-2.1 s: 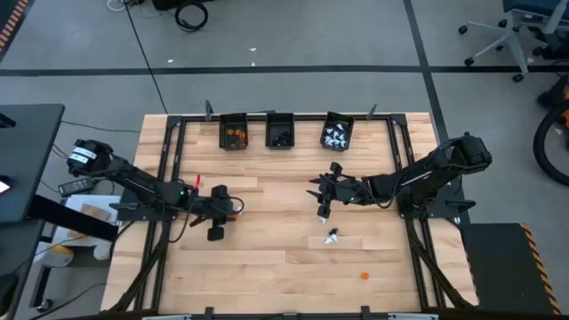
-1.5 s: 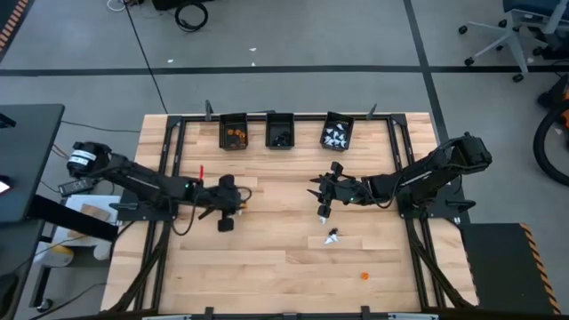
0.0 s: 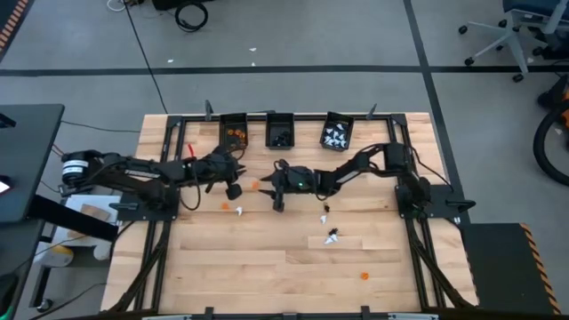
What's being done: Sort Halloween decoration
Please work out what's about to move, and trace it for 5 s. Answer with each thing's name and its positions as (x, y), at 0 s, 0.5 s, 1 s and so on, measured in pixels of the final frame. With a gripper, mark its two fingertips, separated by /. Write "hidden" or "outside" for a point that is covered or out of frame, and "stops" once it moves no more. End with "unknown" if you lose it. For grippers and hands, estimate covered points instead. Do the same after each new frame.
small orange pumpkin: (255, 185) (250, 179) (244, 174) (238, 168) (236, 144) hidden hidden hidden hidden (237, 132) (237, 132)
robot's left gripper: (246, 169)/(246, 171) (242, 162)/(243, 165) (242, 161)/(243, 163) (232, 143)/(233, 145) (213, 127)/(215, 128) (213, 126)/(215, 128) (213, 127)/(215, 129) (214, 128)/(216, 129) (217, 131)/(219, 133) (218, 136)/(220, 138) (236, 172)/(236, 174)
robot's right gripper: (259, 190)/(260, 181) (249, 189)/(252, 178) (251, 187)/(252, 183) (231, 170)/(232, 165) (229, 140)/(231, 135) (221, 132)/(223, 128) (227, 135)/(231, 131) (228, 138)/(232, 133) (227, 133)/(231, 125) (237, 160)/(238, 151) (260, 192)/(260, 183)

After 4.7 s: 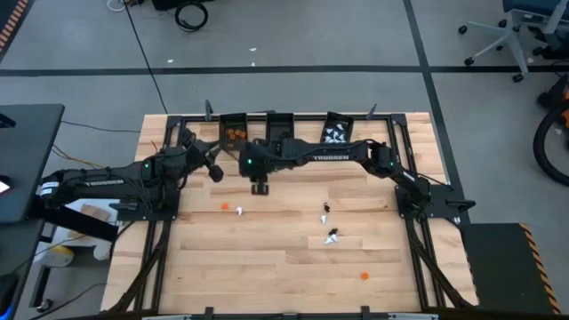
robot's left gripper: (223, 141)/(224, 143) (237, 177)/(237, 180) (249, 177)/(249, 180) (254, 175)/(254, 182) stops
robot's right gripper: (249, 175)/(249, 166) (271, 194)/(271, 185) (298, 200)/(299, 191) (323, 198)/(329, 190) (322, 207)/(329, 199) (326, 213)/(331, 206) (327, 210)/(328, 208) (326, 197)/(327, 196) (327, 177)/(328, 176) (294, 157)/(295, 156) (277, 141)/(278, 140)

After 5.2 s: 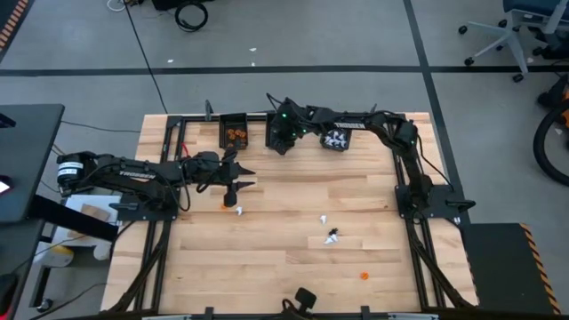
robot's left gripper: (255, 175)/(255, 182) (254, 175)/(255, 183) (254, 175)/(255, 183) (254, 175)/(255, 183) (254, 175)/(255, 183) (252, 178)/(252, 185) (252, 180)/(252, 187) (248, 191)/(248, 199) (247, 202)/(245, 215) stops
robot's right gripper: (277, 138)/(278, 137) (282, 135)/(283, 134) (280, 136)/(282, 134) (281, 137)/(283, 134) (280, 138)/(283, 132) (274, 150)/(276, 142) (271, 189)/(272, 181) (276, 207)/(277, 198) (280, 216)/(281, 207) (278, 216)/(279, 206) (282, 213)/(283, 204)

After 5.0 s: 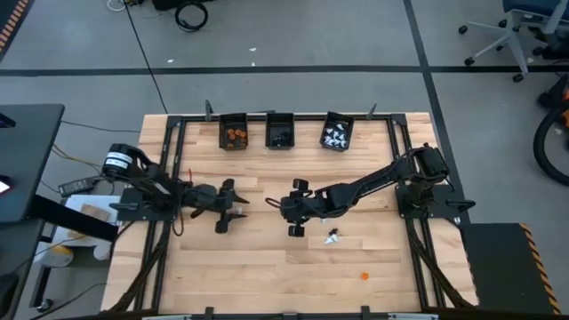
robot's left gripper: (250, 205)/(248, 216) (247, 207)/(245, 217) (252, 208)/(250, 218) (252, 209)/(251, 215) (254, 211)/(254, 212) (259, 211)/(259, 211) (261, 203)/(261, 203) (251, 196)/(251, 196) (238, 189)/(238, 189) (236, 182)/(236, 182) (235, 182)/(235, 182)
robot's right gripper: (282, 213)/(283, 204) (279, 213)/(280, 204) (278, 213)/(279, 204) (279, 214)/(280, 205) (284, 212)/(284, 203) (288, 207)/(289, 198) (277, 217)/(278, 208) (256, 215)/(257, 207) (236, 218)/(235, 207) (235, 217)/(233, 204) (236, 215)/(235, 210)

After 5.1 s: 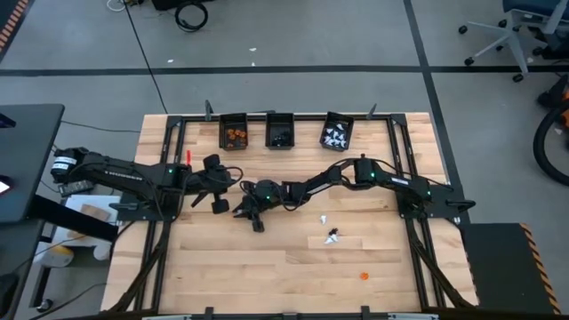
small white ghost: (239, 212) (241, 211) (243, 211) hidden hidden hidden hidden hidden hidden hidden (335, 137)
robot's right gripper: (236, 215)/(235, 211) (237, 214)/(237, 211) (243, 211)/(242, 208) (254, 205)/(254, 202) (267, 197)/(267, 194) (291, 175)/(290, 172) (311, 148)/(311, 146) (332, 129)/(333, 127) (340, 129)/(342, 127) (338, 134)/(342, 128) (293, 149)/(295, 141)

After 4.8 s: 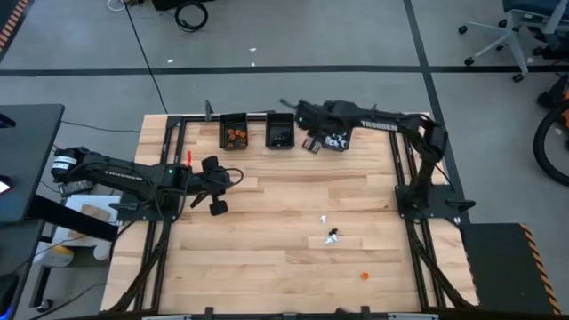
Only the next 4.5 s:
robot's left gripper: (233, 184)/(233, 184) (237, 198)/(237, 202) (230, 198)/(231, 207) (223, 202)/(224, 211) (225, 202)/(225, 210) (225, 205)/(225, 209) (228, 204)/(228, 208) (233, 196)/(233, 200) (238, 159)/(240, 163) (232, 135)/(234, 138)
robot's right gripper: (315, 132)/(318, 126) (274, 177)/(275, 169) (276, 189)/(277, 182) (273, 191)/(273, 184) (273, 191)/(273, 184) (273, 192)/(274, 184) stops

